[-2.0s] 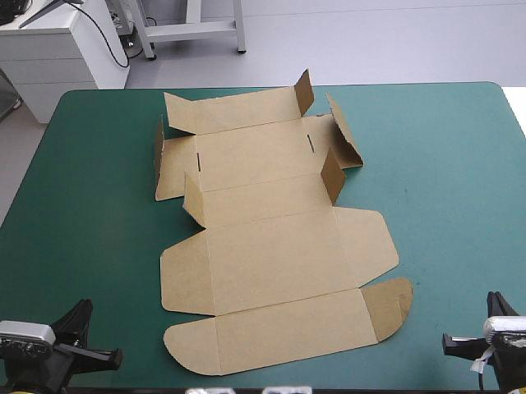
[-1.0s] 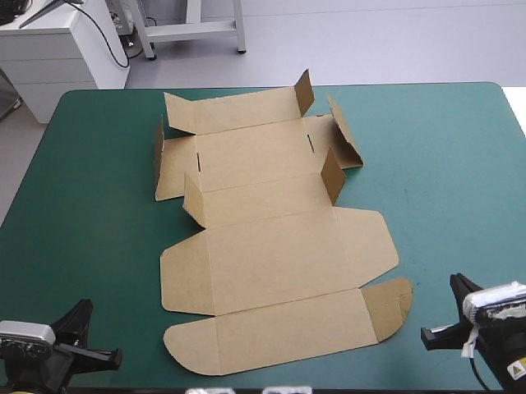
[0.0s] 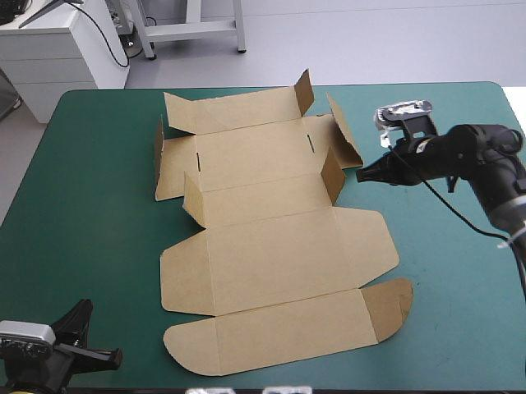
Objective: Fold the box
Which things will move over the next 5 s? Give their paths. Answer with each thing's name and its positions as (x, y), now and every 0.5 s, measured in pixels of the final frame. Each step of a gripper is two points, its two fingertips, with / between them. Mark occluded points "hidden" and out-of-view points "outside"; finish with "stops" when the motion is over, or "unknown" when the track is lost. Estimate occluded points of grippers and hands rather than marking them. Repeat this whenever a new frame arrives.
brown cardboard box: (274, 235) (274, 235) (274, 235) (276, 237) (289, 250) (292, 248) (295, 247) (298, 250) stops
left gripper: (83, 300)/(90, 300) (83, 300)/(90, 300) (83, 300)/(90, 300) (83, 300)/(90, 300) (83, 300)/(90, 300) (83, 300)/(90, 300) (83, 300)/(90, 300) (82, 300)/(88, 300) (79, 298)/(86, 298) (80, 281)/(87, 282) (89, 236)/(94, 238)
right gripper: (376, 170)/(379, 165) (341, 158)/(355, 153) (323, 167)/(349, 163) (318, 183)/(335, 177) (304, 178)/(309, 172) (297, 173)/(298, 167) (297, 172)/(297, 167) (311, 163)/(314, 157) (336, 145)/(345, 137) (368, 158)/(382, 148) (412, 228)/(428, 218)

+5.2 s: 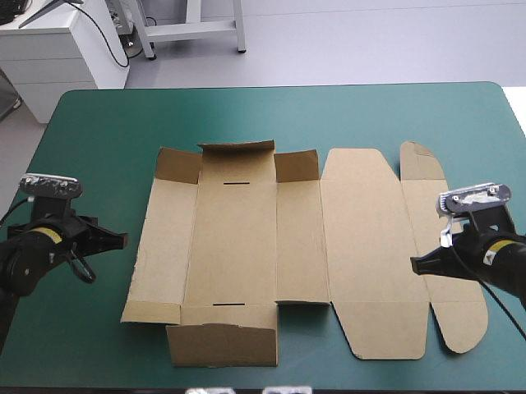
brown cardboard box: (298, 250) (298, 250) (298, 250) (299, 250) (301, 250) (301, 251) (291, 256) (281, 262) (273, 251) (272, 255) (272, 262)
left gripper: (92, 218)/(97, 221) (106, 243)/(108, 242) (117, 263)/(133, 254) (132, 264)/(159, 253) (156, 261)/(182, 253) (168, 253)/(174, 251) (171, 216)/(176, 217) (173, 180)/(177, 183) (214, 150)/(216, 154) (220, 156)/(221, 161) (226, 166)/(227, 172)
right gripper: (430, 256)/(446, 245) (434, 290)/(445, 284) (432, 316)/(439, 311) (433, 321)/(439, 315) (433, 320)/(439, 315) (433, 318)/(439, 314) (433, 318)/(439, 314) (433, 318)/(439, 314) (433, 318)/(439, 314) (434, 315)/(439, 310) (427, 277)/(432, 271)

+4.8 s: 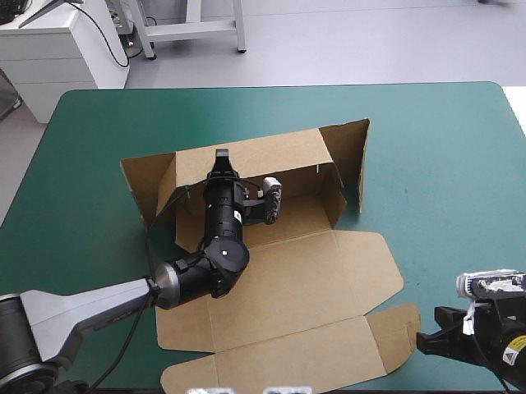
brown cardboard box: (271, 259) (275, 268) (275, 268) (275, 269) (274, 269) stops
left gripper: (223, 162)/(224, 167) (233, 175)/(234, 181) (235, 175)/(236, 181) (235, 175)/(236, 181) (234, 171)/(235, 176) stops
right gripper: (435, 313)/(440, 307) (412, 205)/(416, 199) (388, 115)/(391, 110) (378, 143)/(382, 139) (399, 160)/(401, 154) (383, 143)/(385, 137) (383, 178)/(385, 173) (368, 207)/(371, 201) (361, 214)/(377, 197) (344, 221)/(368, 200) (326, 213)/(356, 195)

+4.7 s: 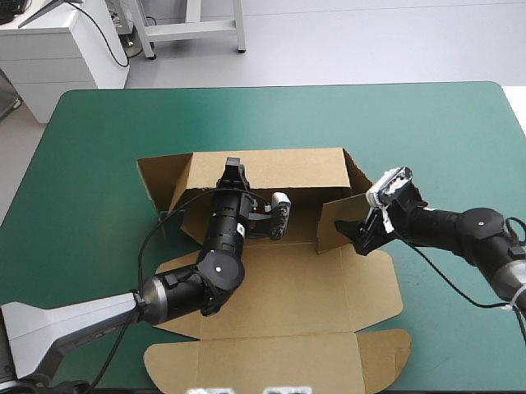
brown cardboard box: (271, 271) (270, 270) (269, 269) (268, 272) (271, 269) (275, 265) (279, 262) (279, 262) (285, 261) (292, 265) (300, 270)
left gripper: (234, 170)/(235, 176) (234, 170)/(234, 176) (232, 169)/(233, 175) (232, 160)/(231, 195) (230, 165)/(231, 207) (227, 174)/(231, 215) (209, 173)/(221, 205) (89, 148)/(97, 156) (76, 175)/(79, 180) (89, 186)/(93, 191) (97, 187)/(100, 191)
right gripper: (335, 224)/(362, 202) (321, 206)/(353, 190) (329, 197)/(346, 190) (332, 196)/(341, 192) (331, 191)/(338, 188) (329, 185)/(336, 182) (328, 181)/(334, 177) (329, 181)/(335, 177) (335, 172)/(342, 168) (351, 178)/(358, 174) (367, 188)/(373, 186)

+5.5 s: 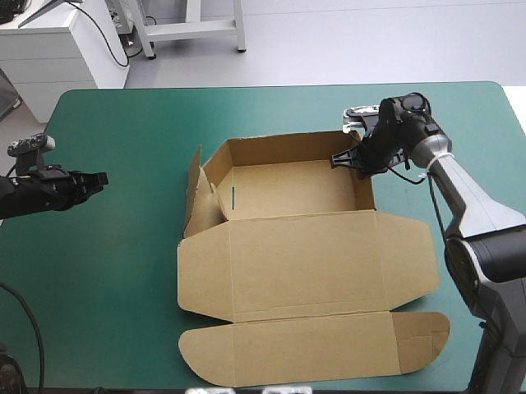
brown cardboard box: (306, 259) (306, 259) (306, 259) (311, 256) (321, 251) (301, 235) (304, 229) (309, 224) (314, 221) (318, 219) (317, 217)
left gripper: (99, 185)/(103, 189) (99, 185)/(103, 189) (99, 185)/(103, 189) (99, 185)/(104, 189) (99, 185)/(104, 189) (131, 185)/(133, 190) (164, 182)/(165, 187) (197, 178)/(197, 183) (213, 170)/(213, 176) (213, 160)/(214, 167) (213, 154)/(215, 159)
right gripper: (359, 177)/(366, 175) (346, 167)/(372, 165) (340, 177)/(381, 175) (351, 183)/(381, 181) (369, 170)/(377, 167) (367, 149)/(374, 145) (367, 146)/(374, 142) (367, 144)/(373, 141) stops

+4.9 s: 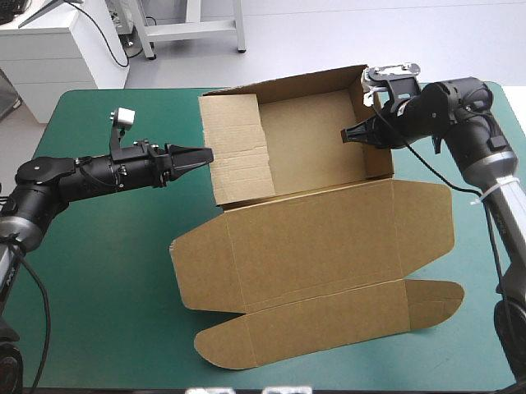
brown cardboard box: (316, 218) (319, 215) (315, 219) (300, 234) (285, 249) (276, 263) (277, 275) stops
left gripper: (212, 152)/(213, 159) (216, 162)/(223, 160) (216, 170)/(227, 163) (211, 175)/(220, 170) (206, 179)/(213, 176) (203, 189)/(210, 187) (206, 205)/(213, 204) (200, 202)/(224, 201) (189, 171)/(211, 172) (176, 148)/(195, 150) (154, 174)/(170, 177)
right gripper: (369, 143)/(376, 140) (362, 130)/(369, 126) (357, 130)/(364, 127) (355, 154)/(361, 151) (352, 177)/(359, 175) (349, 196)/(355, 195) (343, 209)/(349, 208) (343, 206)/(364, 205) (334, 184)/(362, 184) (328, 169)/(363, 170) (339, 195)/(374, 195)

